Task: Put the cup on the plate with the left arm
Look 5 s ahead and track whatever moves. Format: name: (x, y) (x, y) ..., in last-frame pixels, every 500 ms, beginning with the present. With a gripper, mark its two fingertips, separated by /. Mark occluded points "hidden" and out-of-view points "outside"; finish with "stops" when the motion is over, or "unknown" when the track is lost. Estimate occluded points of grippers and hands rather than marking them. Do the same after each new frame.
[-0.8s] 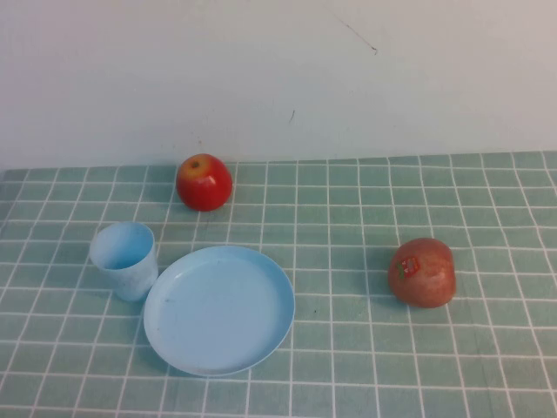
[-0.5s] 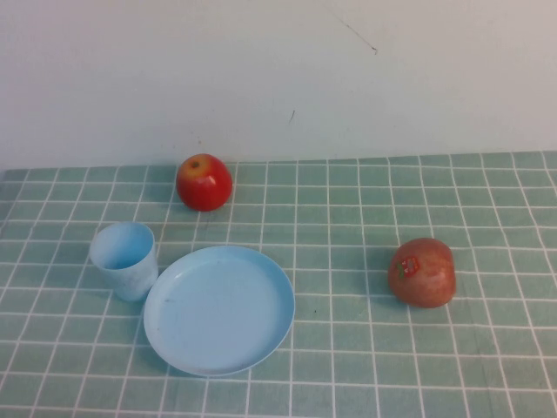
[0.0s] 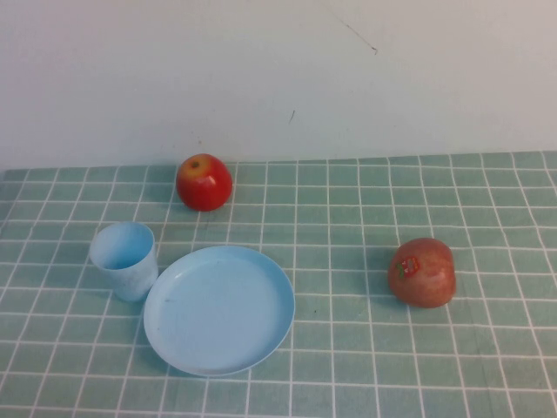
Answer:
light blue cup: (124, 260) (124, 260) (124, 260) (124, 260) (124, 260) (124, 260) (129, 251) (140, 227) (151, 204) (193, 233) (218, 273)
robot's left gripper: outside outside outside outside outside outside (31, 218)/(60, 215) (91, 264)/(117, 261) (110, 227)/(111, 227) (184, 240)/(185, 240) (191, 273)/(201, 275)

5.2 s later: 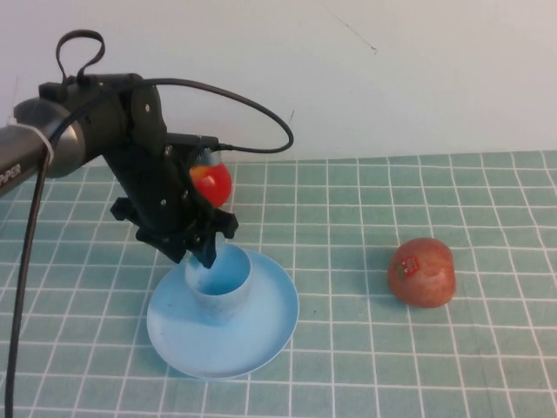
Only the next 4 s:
robot's left gripper: (184, 256)/(209, 261) (165, 116)/(166, 117) (118, 202)/(119, 202) (49, 184)/(50, 184) (5, 395)/(6, 395) outside stops

